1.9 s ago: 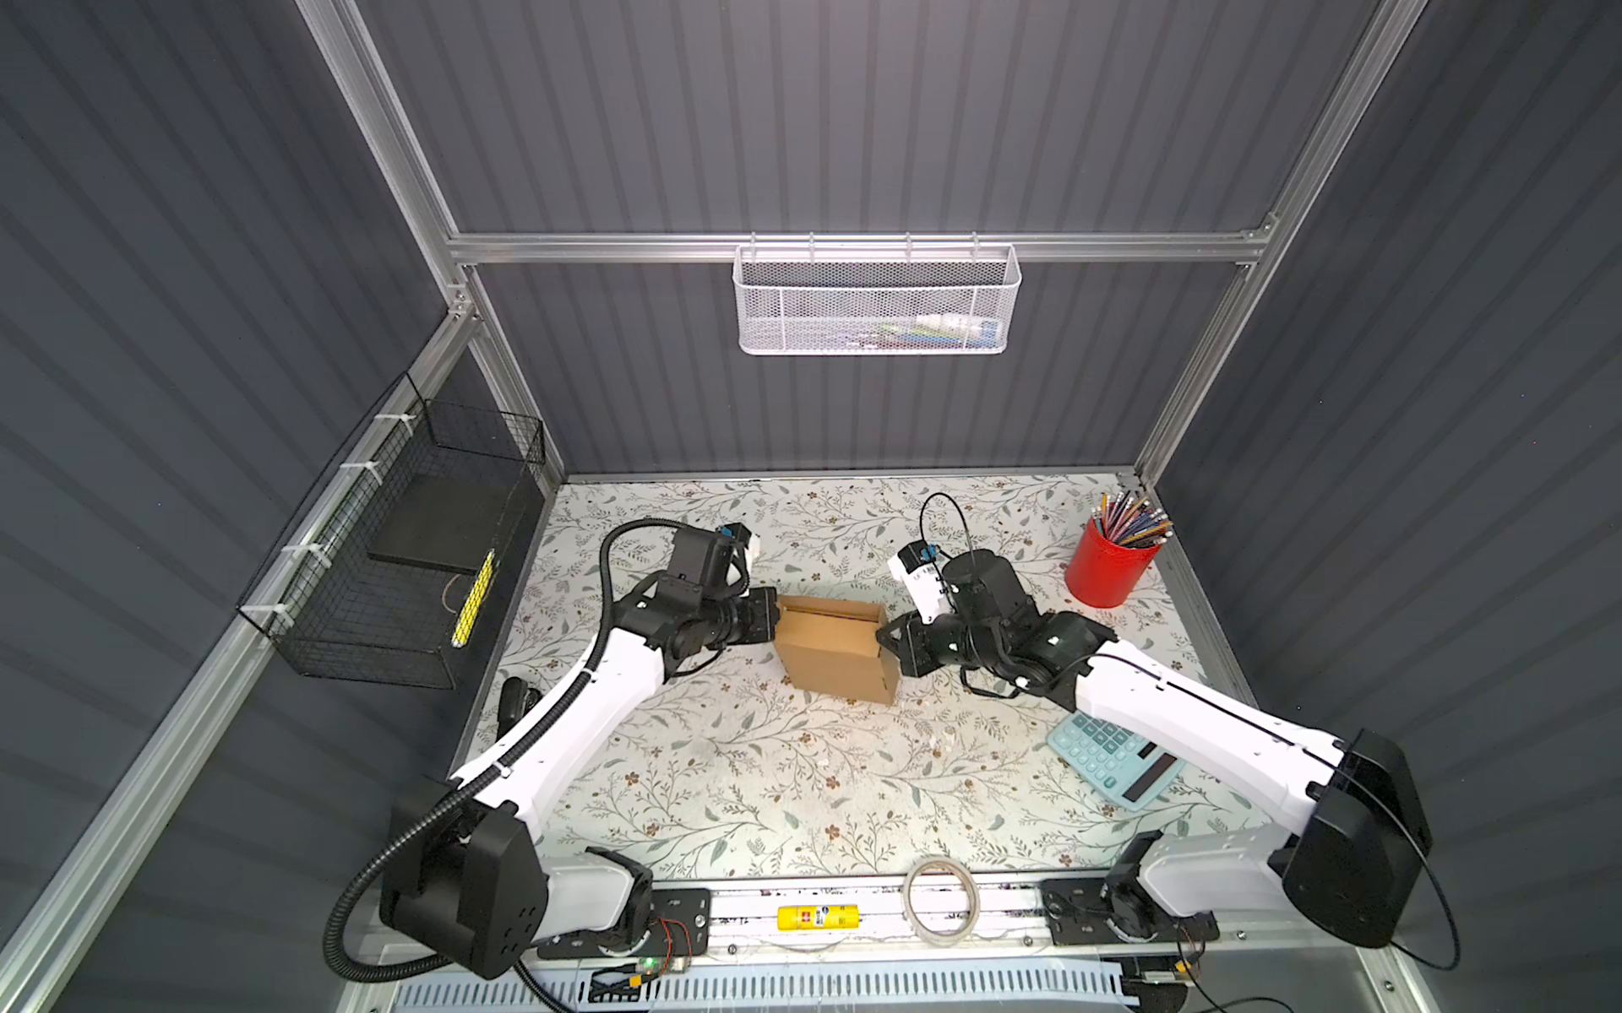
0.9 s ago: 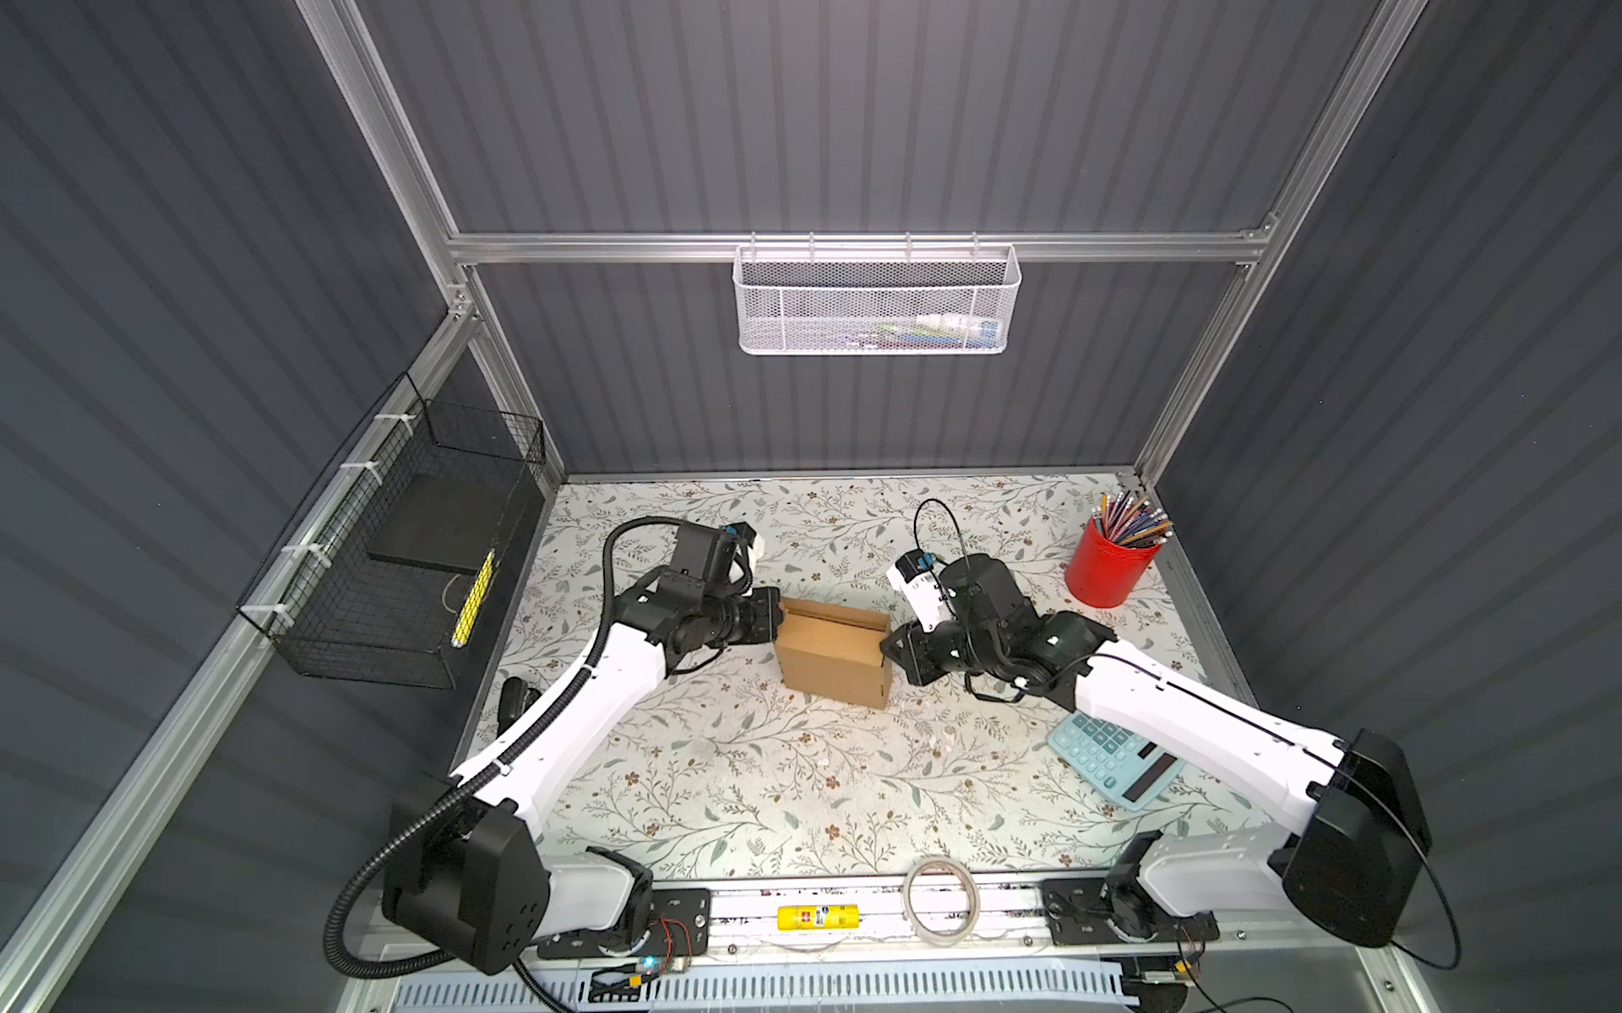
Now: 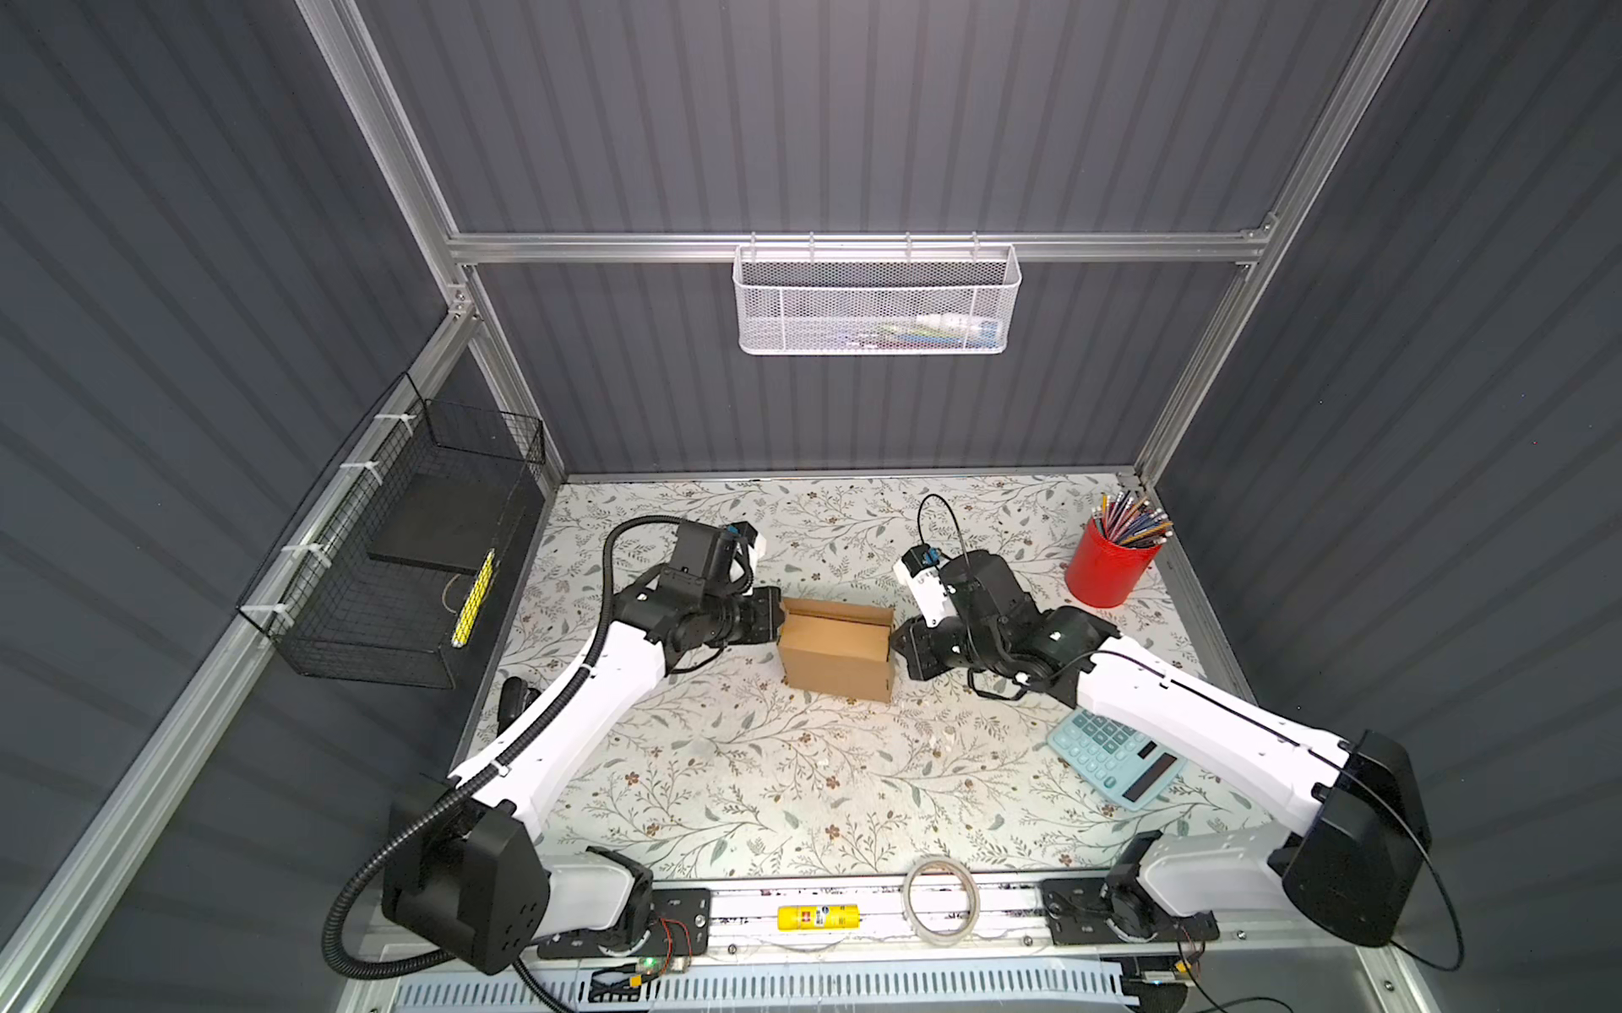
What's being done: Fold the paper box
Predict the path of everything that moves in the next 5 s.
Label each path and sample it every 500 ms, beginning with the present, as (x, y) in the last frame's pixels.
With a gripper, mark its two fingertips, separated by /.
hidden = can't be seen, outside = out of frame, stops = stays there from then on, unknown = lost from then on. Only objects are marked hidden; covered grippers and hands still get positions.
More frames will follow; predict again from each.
robot's right gripper: (887, 640)/(890, 639) (888, 637)/(889, 637) (887, 638)/(888, 637) (882, 641)/(883, 640) (878, 641)/(878, 640) (879, 634)/(880, 634) (879, 633)/(881, 632) (879, 633)/(882, 631) (878, 632)/(890, 627) (881, 628)/(905, 614) (890, 632)/(919, 598)

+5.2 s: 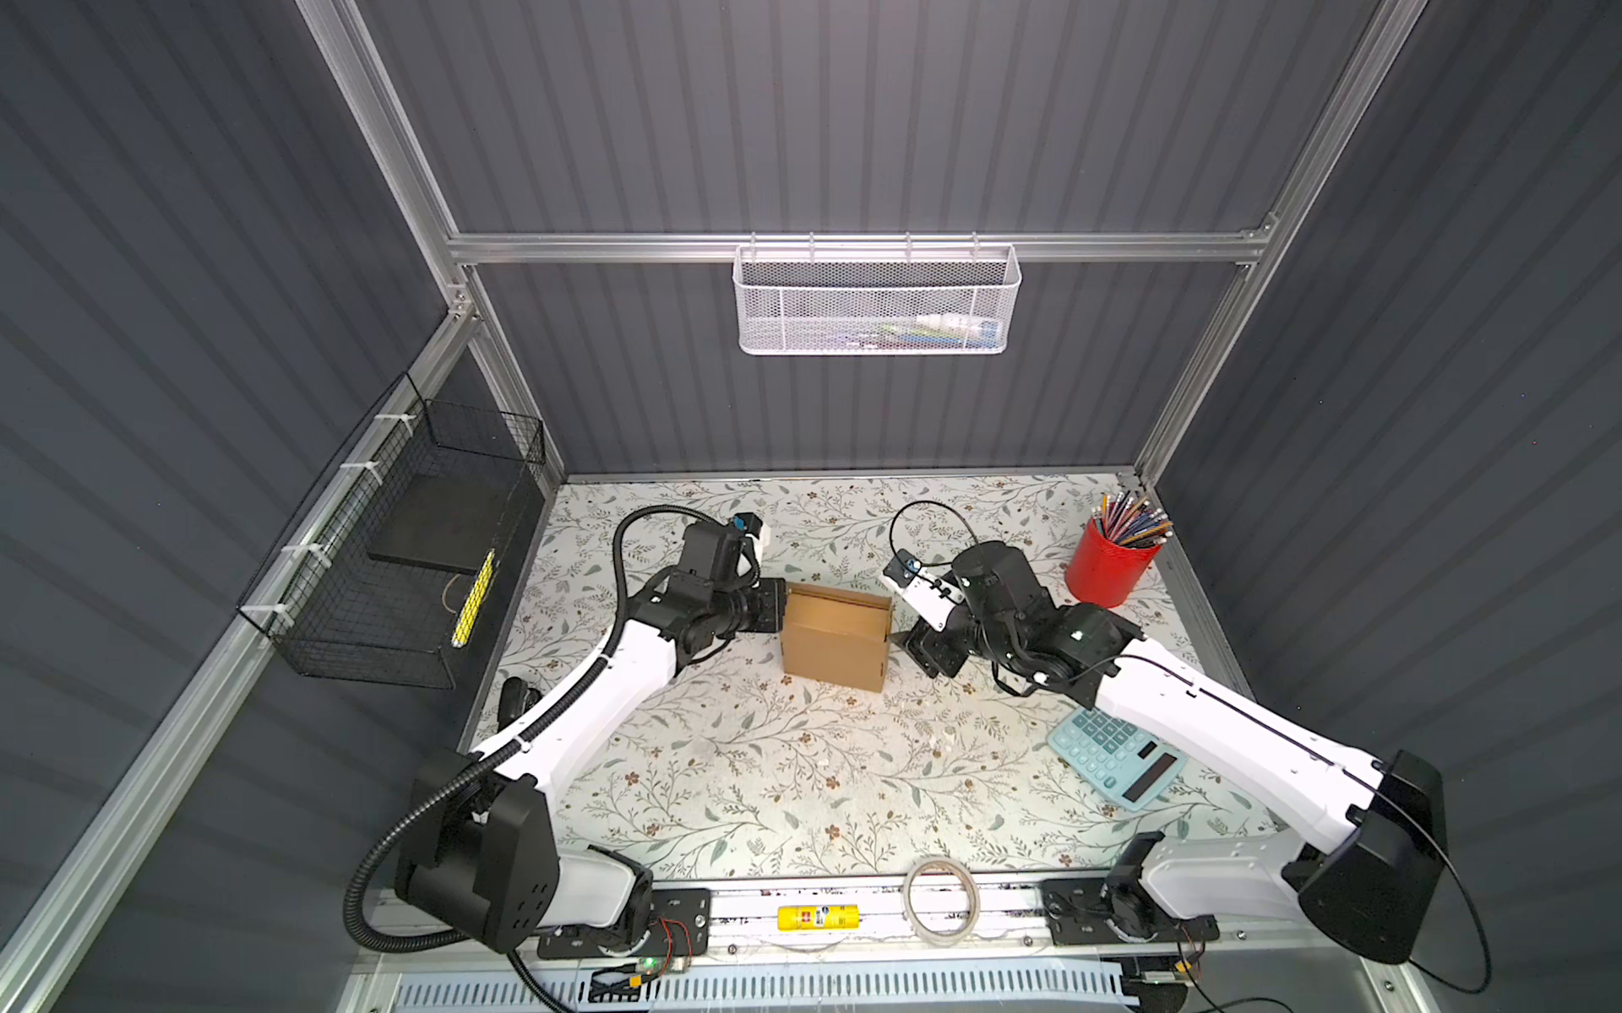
robot's left gripper: (785, 602)/(785, 602) (784, 605)/(784, 605) (784, 606)/(784, 606) (784, 606)/(784, 606) (785, 606)/(785, 606) (784, 607)/(784, 607) (782, 608)/(783, 608) (772, 617)/(780, 618) (739, 604)/(765, 603) (728, 583)/(759, 573) (752, 585)/(779, 570)
robot's right gripper: (890, 637)/(919, 596) (887, 652)/(914, 601) (884, 651)/(908, 595) (872, 644)/(896, 582) (861, 640)/(879, 583) (858, 640)/(871, 593) stops

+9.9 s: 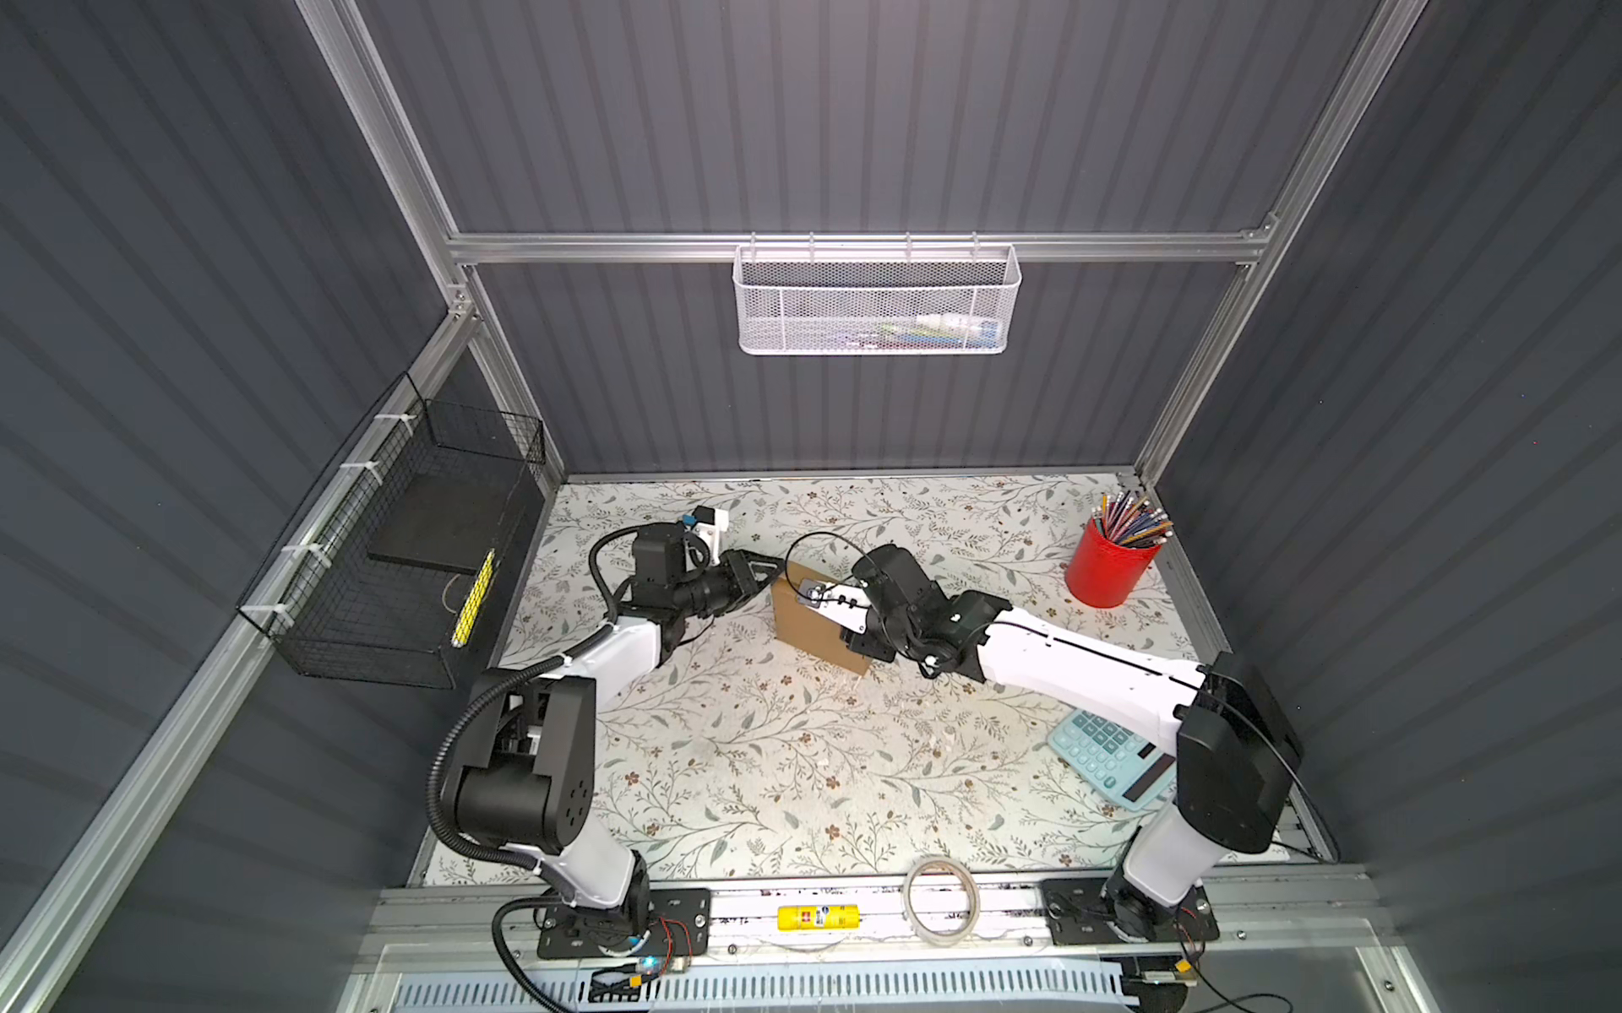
robot's right gripper: (843, 620)/(853, 593) (844, 619)/(853, 592) (843, 618)/(853, 592) (843, 619)/(853, 592) (842, 619)/(859, 580) (852, 611)/(879, 571) (859, 592)/(895, 575) (871, 587)/(903, 586) (864, 591)/(887, 597) (857, 593)/(875, 600) (868, 603)/(887, 610)

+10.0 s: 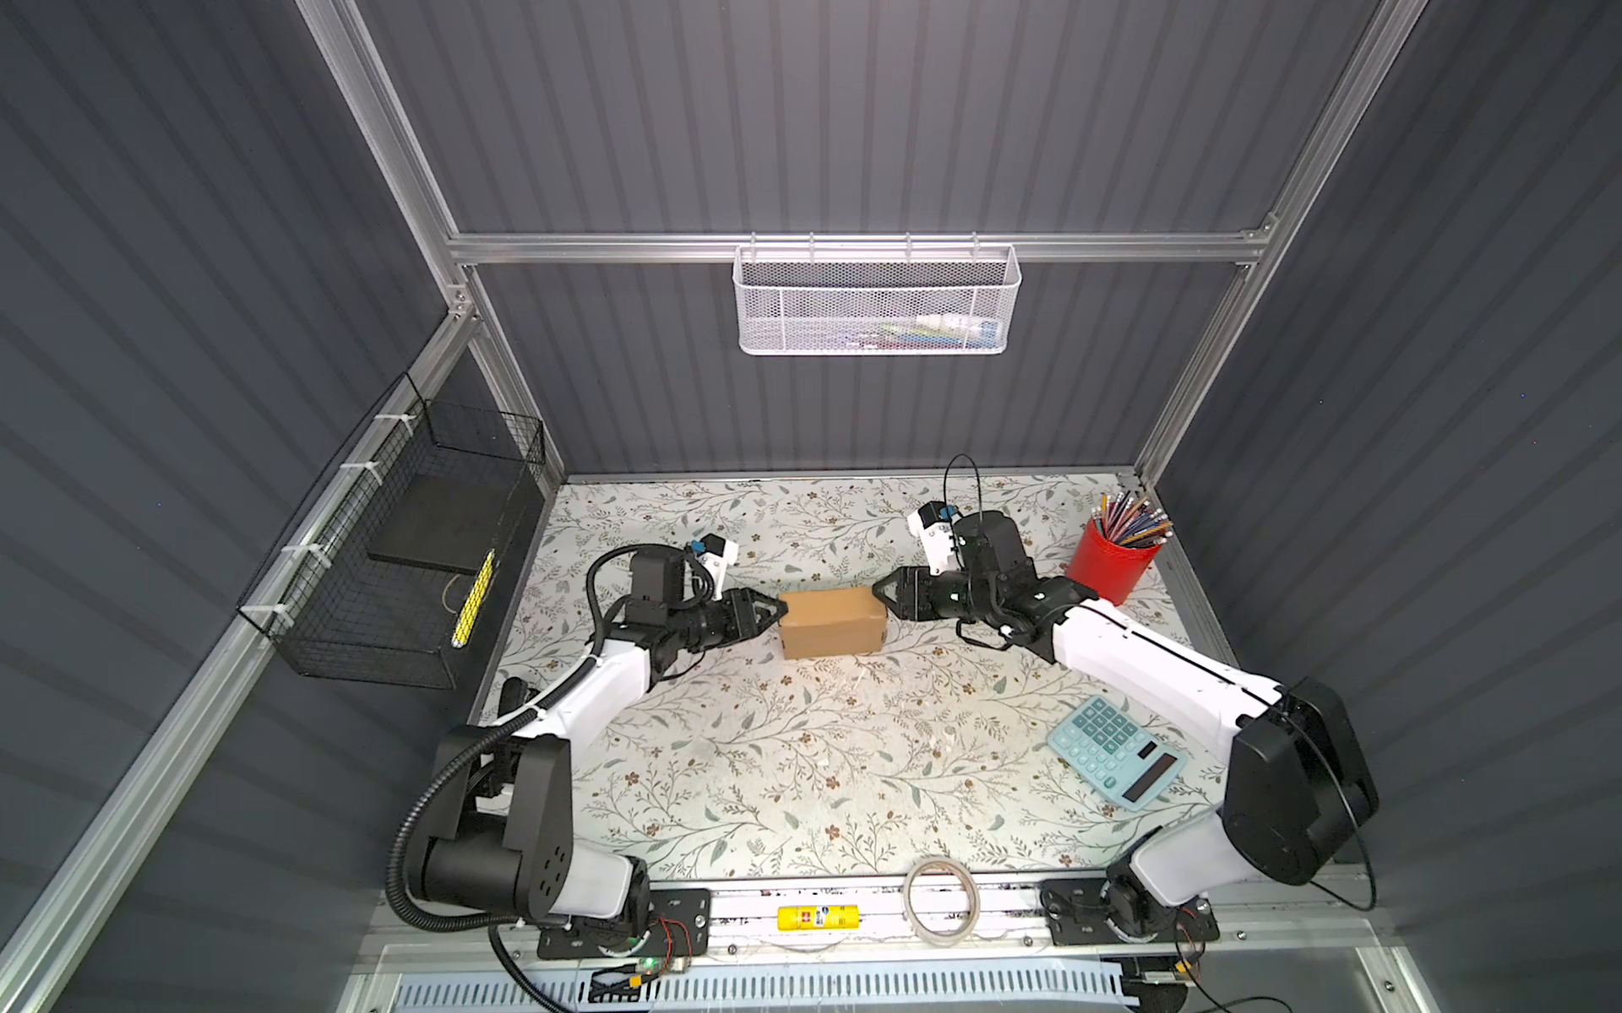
brown cardboard box: (831, 623) (831, 641) (831, 707) stops
robot's left gripper: (770, 613)/(784, 608) (762, 625)/(780, 618) (743, 636)/(771, 627) (700, 621)/(752, 606) (658, 619)/(717, 607) (615, 623)/(676, 611) (612, 625)/(672, 614) (622, 624)/(681, 616) stops
robot's right gripper: (874, 588)/(896, 586) (879, 594)/(902, 592) (902, 612)/(928, 609) (978, 625)/(1029, 623) (1037, 622)/(1101, 628) (1072, 619)/(1137, 632) (1084, 608)/(1147, 624) (1084, 600)/(1147, 615) (1071, 597)/(1132, 606) (1058, 596)/(1118, 600) (1058, 596)/(1118, 600)

